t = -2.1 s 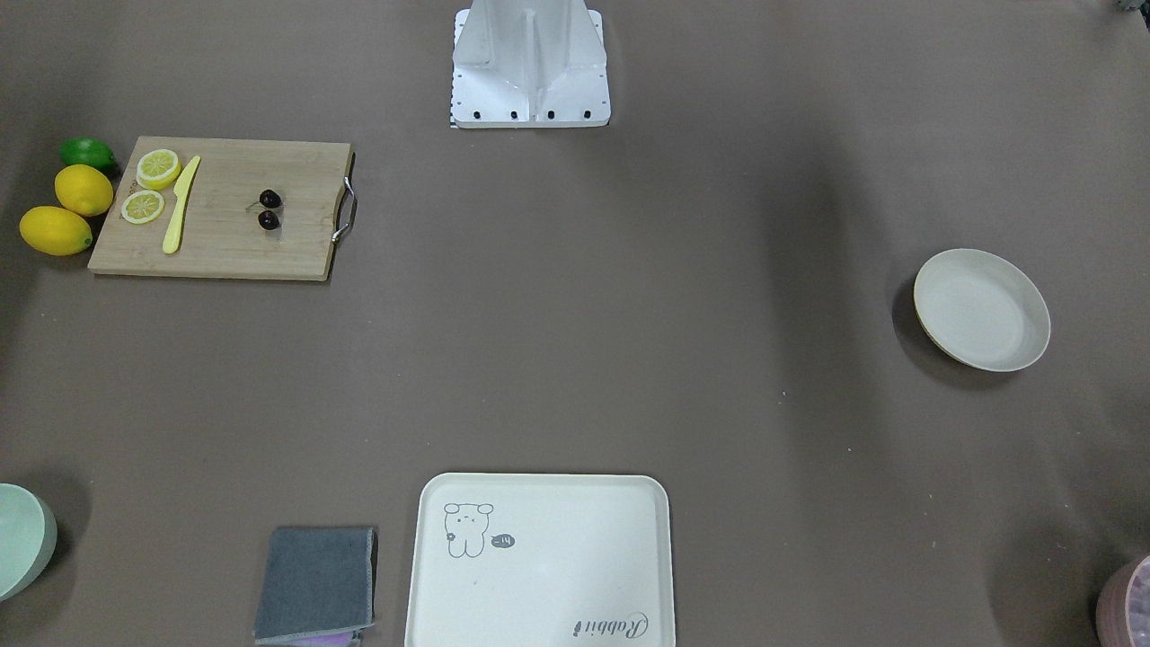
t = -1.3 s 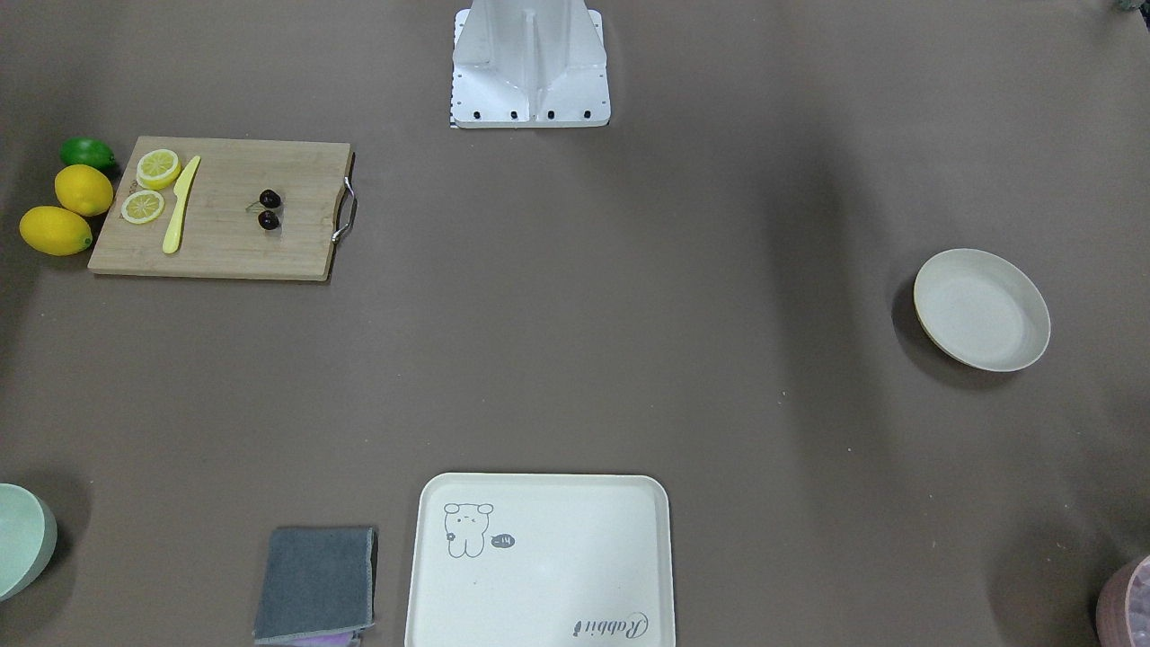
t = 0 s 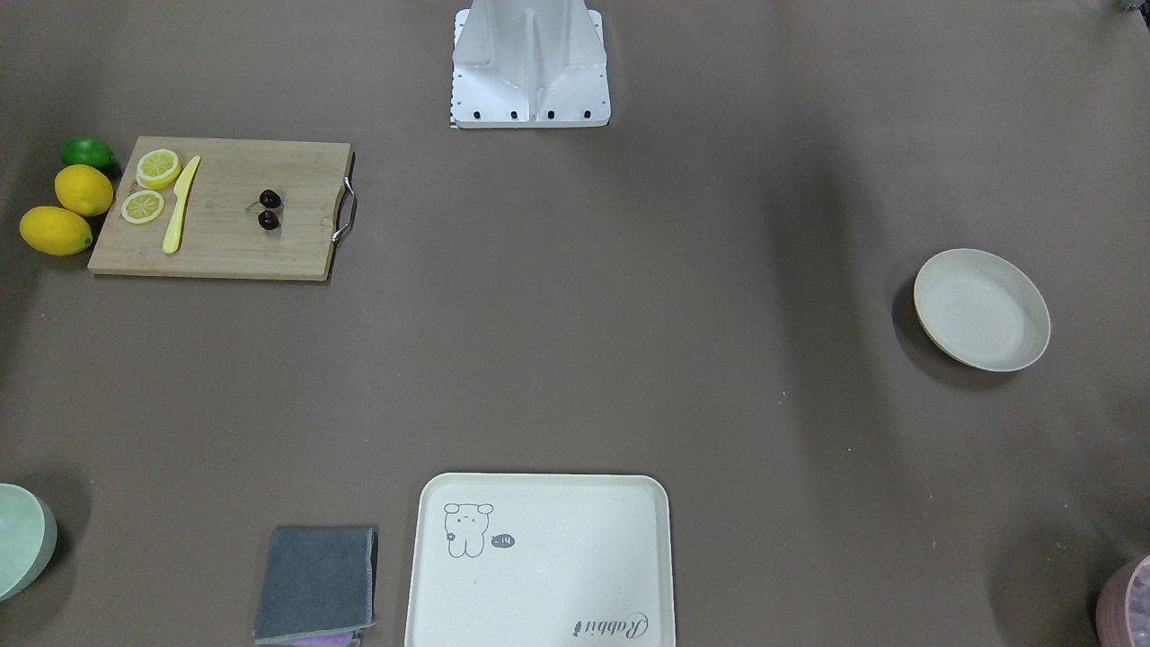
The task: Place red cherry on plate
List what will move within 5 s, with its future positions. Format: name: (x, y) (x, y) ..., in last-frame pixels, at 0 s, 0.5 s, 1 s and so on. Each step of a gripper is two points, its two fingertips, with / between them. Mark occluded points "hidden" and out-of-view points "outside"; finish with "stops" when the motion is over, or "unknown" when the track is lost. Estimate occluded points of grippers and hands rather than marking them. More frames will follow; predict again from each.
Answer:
robot's left gripper: outside outside outside outside outside outside outside/(1135, 268) (1109, 297)/(1055, 289) (1066, 304)/(1013, 295) (1048, 305)/(1006, 298) (1043, 307)/(1009, 302)

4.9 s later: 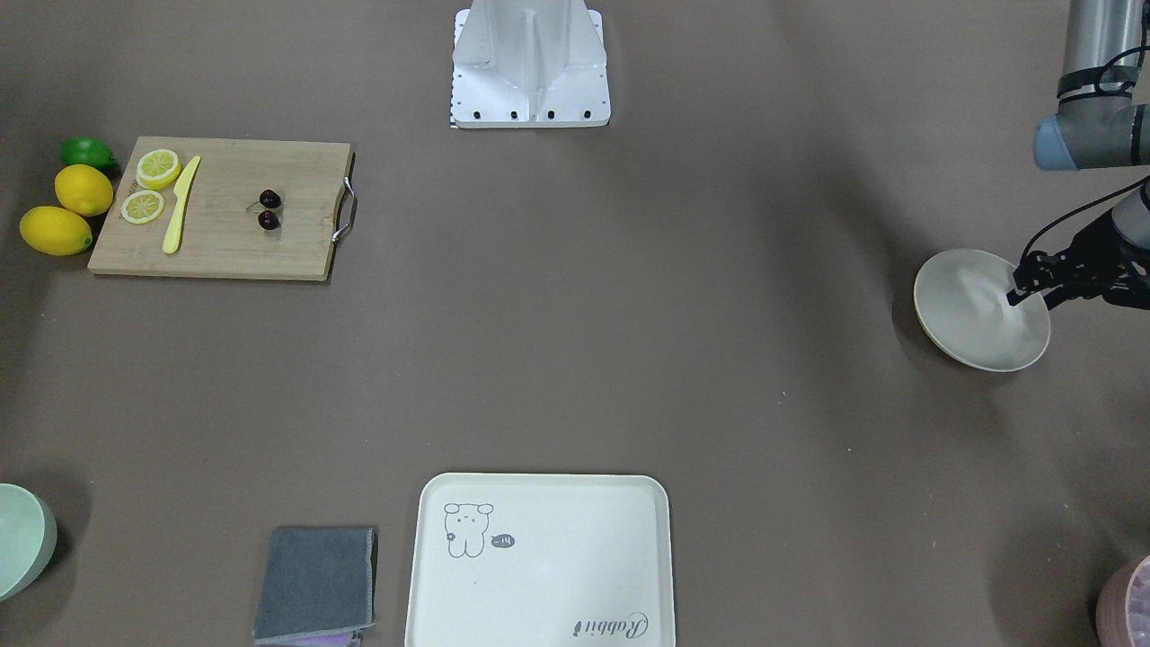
round cream plate: (981, 309) (968, 300) (985, 303) (943, 316) (818, 341) (714, 348) (641, 331) (567, 313) (535, 306) stops
robot's left gripper: (1044, 306)/(1008, 300) (1024, 307)/(1019, 306) (1042, 312)/(1038, 311) (1060, 316)/(1058, 315) (962, 350)/(960, 350) (750, 342)/(747, 342) (619, 311)/(616, 311) (593, 290)/(591, 291) (622, 280)/(596, 281) (682, 299)/(620, 292) (707, 313)/(642, 304)
robot's right gripper: outside outside outside outside outside outside outside outside (113, 215)/(45, 219) (226, 214)/(164, 214) (278, 208)/(218, 207)

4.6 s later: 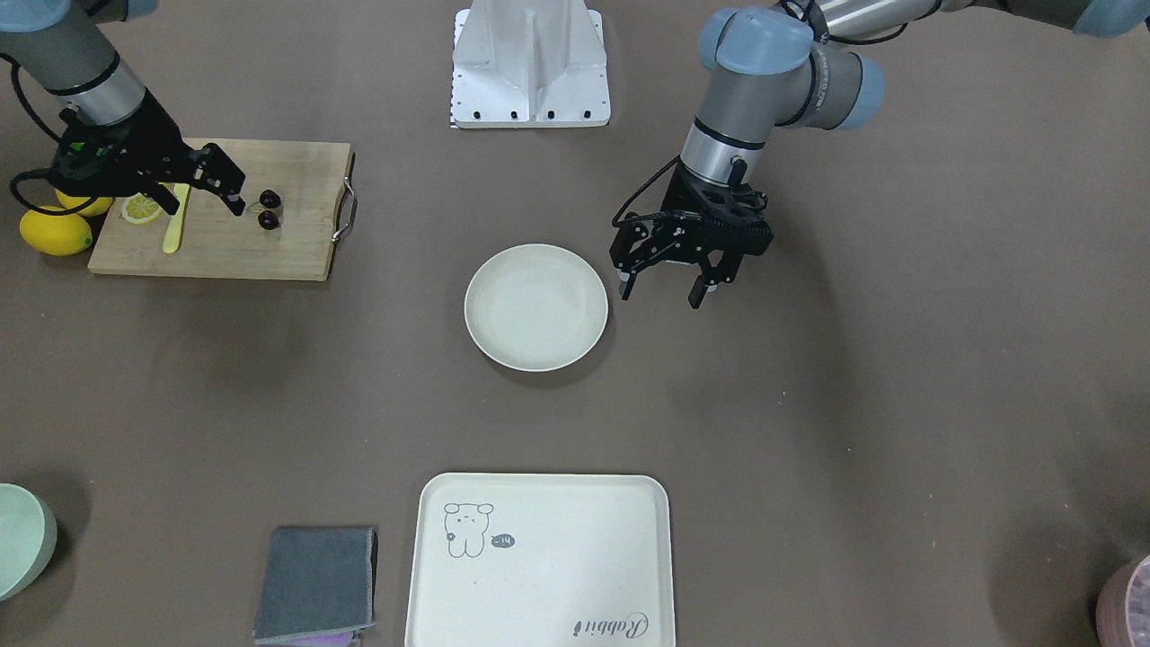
pair of dark red cherries: (268, 208) (268, 208) (268, 208) (268, 208) hidden hidden hidden hidden hidden (544, 307) (544, 307)
robot's left gripper: (689, 303)/(625, 295) (708, 313)/(643, 304) (716, 313)/(651, 305) (724, 308)/(660, 300) (729, 308)/(664, 300) (733, 311)/(668, 303) (771, 325)/(706, 321) (818, 343)/(753, 345) (845, 355)/(780, 361) (871, 341)/(810, 348) (1050, 313)/(981, 313)
robot's right gripper: (238, 214)/(176, 213) (280, 208)/(221, 208) (282, 215)/(225, 214) (283, 219)/(232, 218) (292, 228)/(278, 228) (314, 227)/(300, 228) (427, 264)/(412, 265) (517, 321)/(501, 322) (548, 319)/(533, 320) (560, 323)/(504, 324) (333, 337)/(249, 338)

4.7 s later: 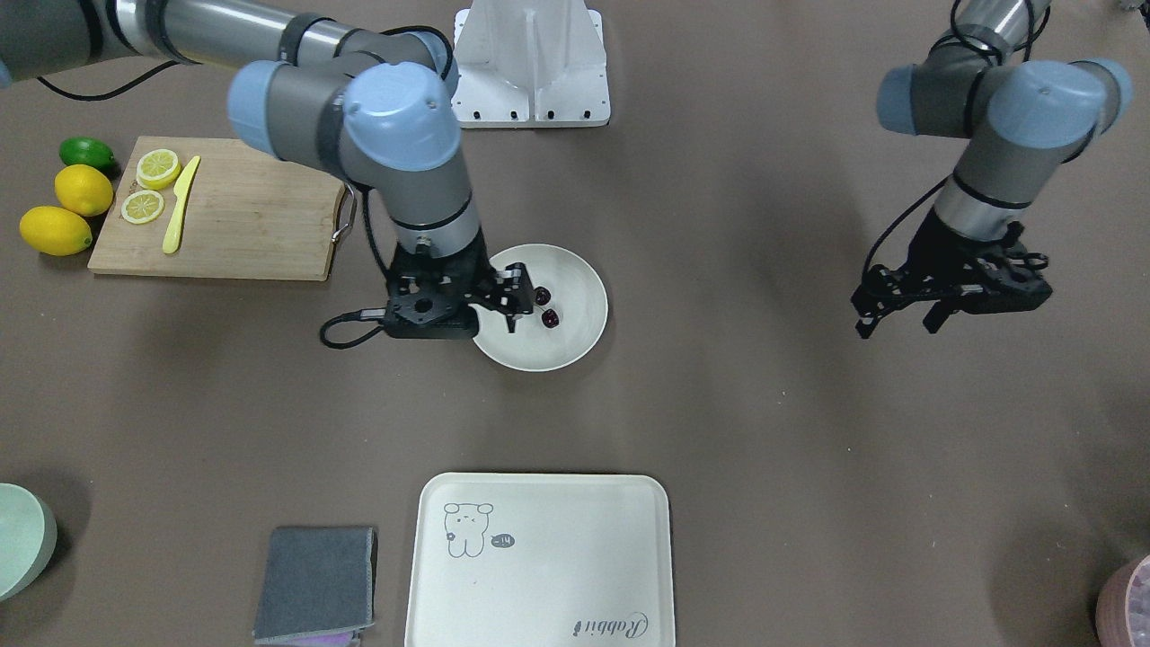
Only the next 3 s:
robot's left gripper: (926, 329)/(864, 333) outside/(1077, 297) outside outside outside stops
robot's right gripper: (505, 331)/(432, 330) (157, 331)/(65, 337) outside outside outside stops

